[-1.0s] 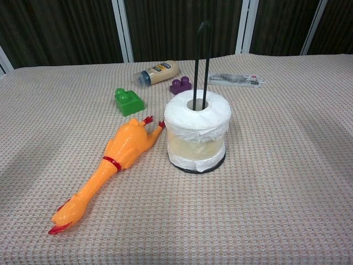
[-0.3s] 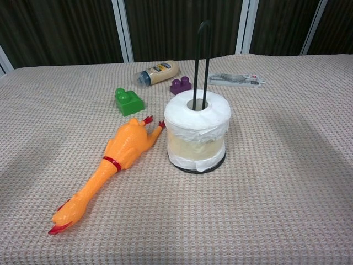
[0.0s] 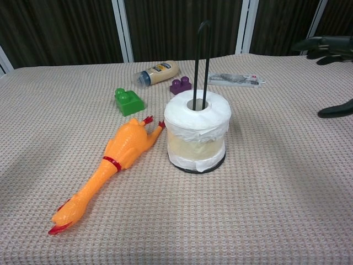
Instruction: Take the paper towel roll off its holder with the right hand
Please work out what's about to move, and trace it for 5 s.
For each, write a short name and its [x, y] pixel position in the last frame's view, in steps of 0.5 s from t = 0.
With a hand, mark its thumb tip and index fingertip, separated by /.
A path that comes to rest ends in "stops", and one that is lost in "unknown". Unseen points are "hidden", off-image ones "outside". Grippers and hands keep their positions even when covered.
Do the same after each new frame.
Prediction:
white paper towel roll: [197, 131] [196, 131] [194, 130] [193, 131] [192, 116] [192, 83] [181, 17] [263, 2] [308, 66] [311, 122] [310, 133]
black wire paper towel holder: [199, 105] [198, 105] [195, 105] [194, 104] [193, 104] [191, 102] [185, 102] stops
right robot hand: [319, 114]/[293, 47] [231, 132]/[212, 71] [198, 144]/[185, 81] [193, 145]/[183, 86] [190, 127]/[183, 74] [188, 92]/[186, 36] outside outside [314, 66]/[302, 33] [320, 126]/[302, 69] [329, 131]/[307, 67]

